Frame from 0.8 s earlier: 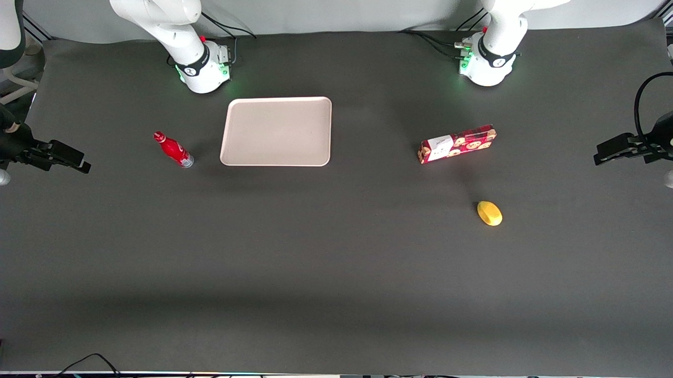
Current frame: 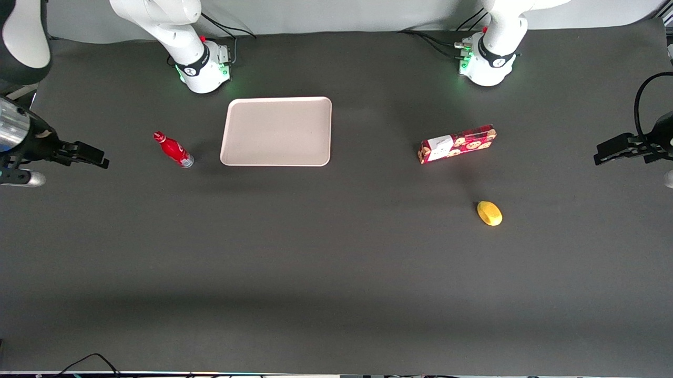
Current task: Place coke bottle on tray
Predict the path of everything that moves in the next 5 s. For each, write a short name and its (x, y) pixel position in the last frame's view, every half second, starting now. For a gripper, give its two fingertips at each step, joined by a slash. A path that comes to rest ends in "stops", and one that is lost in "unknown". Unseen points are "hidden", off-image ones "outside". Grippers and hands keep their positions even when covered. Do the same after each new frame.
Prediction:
red coke bottle: (173, 150) (173, 150) (173, 150) (173, 150) (173, 150) (172, 150) (166, 150) (151, 150) (128, 140) (162, 126) (205, 124)
gripper: (73, 163)/(106, 166) (109, 152)/(140, 153) (132, 146)/(161, 145) (145, 144)/(173, 143) (147, 142)/(175, 140) (155, 142)/(170, 141) (157, 142)/(168, 142) (138, 142)/(150, 141) (96, 126)/(110, 126) (142, 111)/(156, 112) (201, 108)/(214, 109)

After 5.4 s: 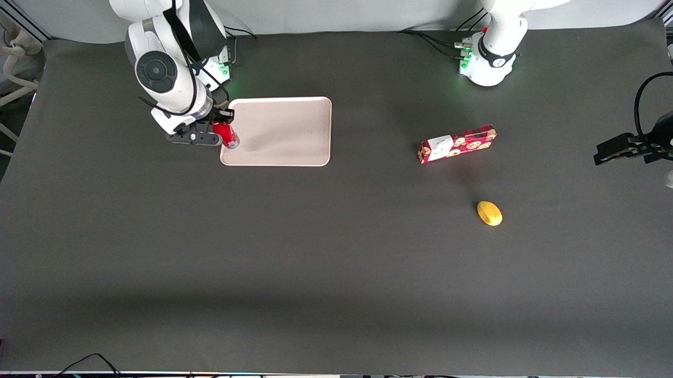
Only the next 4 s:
gripper: (213, 121)/(224, 122) (216, 127)/(227, 128) (221, 124)/(232, 125) (222, 124)/(236, 125) (216, 125)/(245, 126) (176, 140)/(210, 143) (84, 155)/(122, 156) (37, 168)/(78, 169) (29, 167)/(70, 167)

